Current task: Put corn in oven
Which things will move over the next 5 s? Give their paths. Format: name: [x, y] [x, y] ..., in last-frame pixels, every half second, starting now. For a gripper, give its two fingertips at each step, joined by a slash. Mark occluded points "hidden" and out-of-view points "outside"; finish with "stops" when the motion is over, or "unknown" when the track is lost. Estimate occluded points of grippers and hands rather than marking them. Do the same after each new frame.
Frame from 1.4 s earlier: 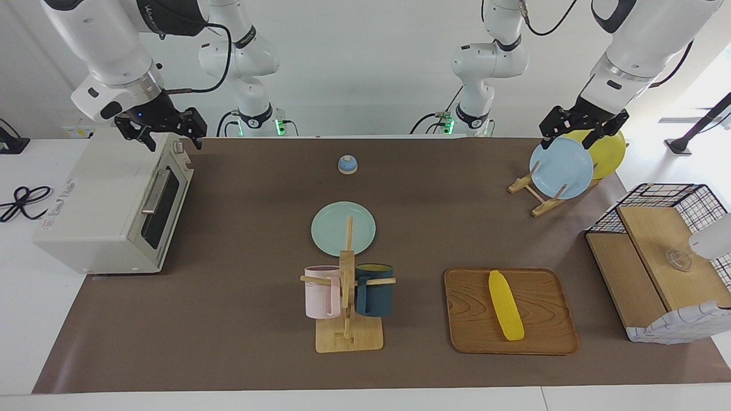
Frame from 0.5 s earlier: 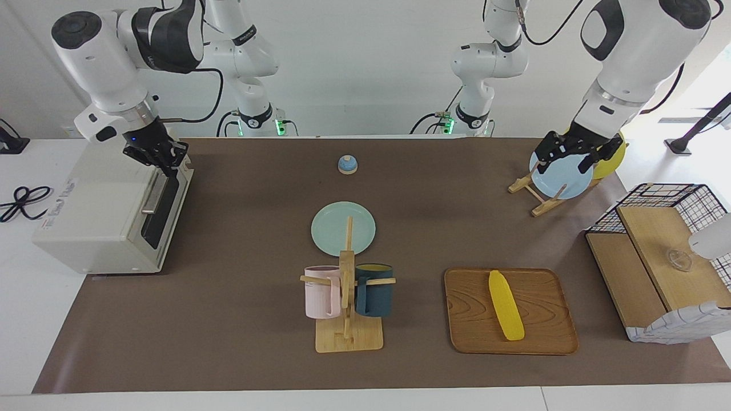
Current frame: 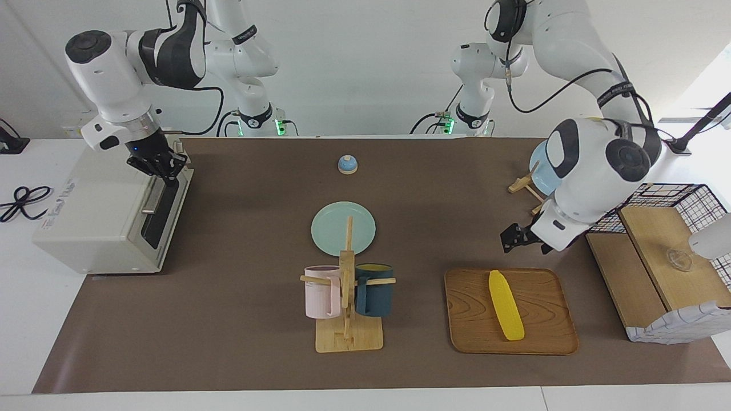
yellow corn cob: [506, 305] [506, 305] [505, 305] [500, 290] [469, 243] [389, 215] [352, 222] [347, 227] stops
oven door with glass window: [161, 208] [162, 208] [163, 208] [169, 211] [186, 221] [197, 224] stops
robot's left gripper: [508, 252]/[543, 253] [493, 305]/[527, 307] [493, 313]/[522, 316] [495, 311]/[515, 314] [457, 243]/[478, 244] [373, 211]/[392, 212] [339, 222]/[357, 223] [334, 228]/[352, 229] [343, 228]/[373, 229] [409, 210]/[441, 206] [509, 174]/[545, 174]
robot's right gripper: [170, 185]/[170, 185] [159, 192]/[159, 192] [153, 192]/[154, 192] [172, 195]/[172, 195] [214, 218]/[214, 218] [228, 233]/[228, 233] [230, 241]/[231, 241] [260, 244]/[260, 244] [259, 243]/[260, 243] [309, 227]/[320, 228] [371, 236]/[381, 237]

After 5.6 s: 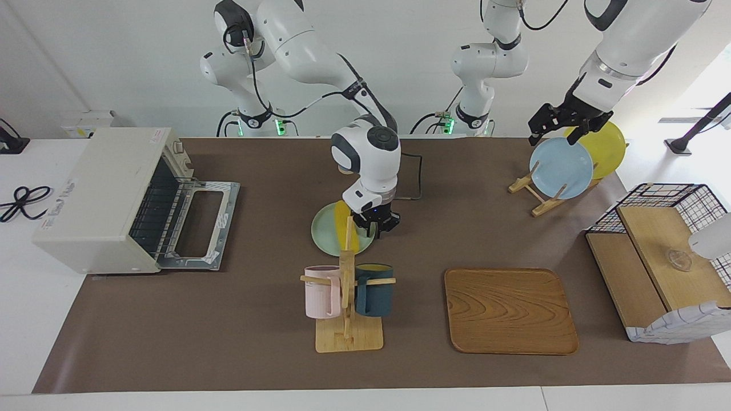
yellow corn cob: [346, 227] [313, 231] [261, 230] [202, 220] [170, 214] [162, 211] stops
light green plate: [343, 228] [319, 231] [264, 231] [206, 221] [174, 215] [163, 213] stops
robot's left gripper: [534, 143]/[570, 141] [536, 157]/[572, 155] [539, 163]/[577, 160] stops
robot's right gripper: [368, 237]/[378, 238] [357, 232]/[358, 232] [279, 235]/[280, 235] [224, 220]/[225, 220] [197, 223]/[198, 223] [199, 218]/[200, 219] [189, 217]/[190, 218] [189, 217]/[190, 218] [185, 217]/[193, 219] [204, 215]/[207, 216] [237, 225]/[238, 225]

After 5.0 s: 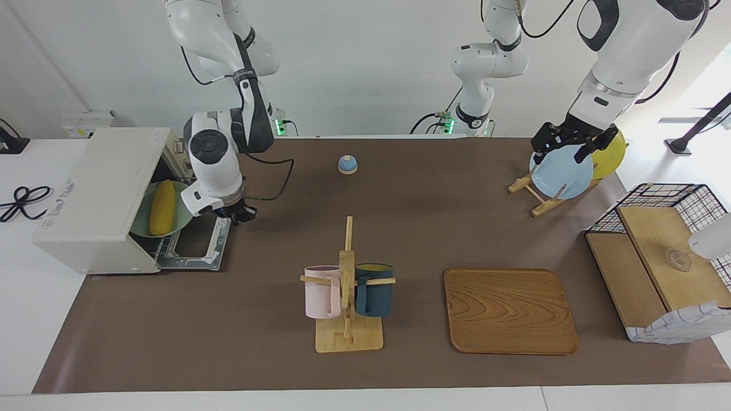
yellow corn cob: [162, 208] [162, 208] [156, 208] [150, 208] [144, 208] hidden hidden hidden hidden hidden hidden
light green plate: [161, 209] [161, 209] [155, 209] [150, 209] [145, 209] stops
oven door with glass window: [199, 225] [198, 225] [191, 221] [183, 216] [175, 212] [163, 208] stops
robot's right gripper: [235, 224]/[235, 224] [240, 228]/[240, 228] [235, 229]/[235, 230] [228, 225]/[228, 225] [187, 200]/[187, 200] [159, 192]/[160, 192] [152, 175]/[152, 175] [158, 166]/[171, 168] [148, 160]/[188, 163] [151, 161]/[192, 163] [155, 161]/[196, 163]

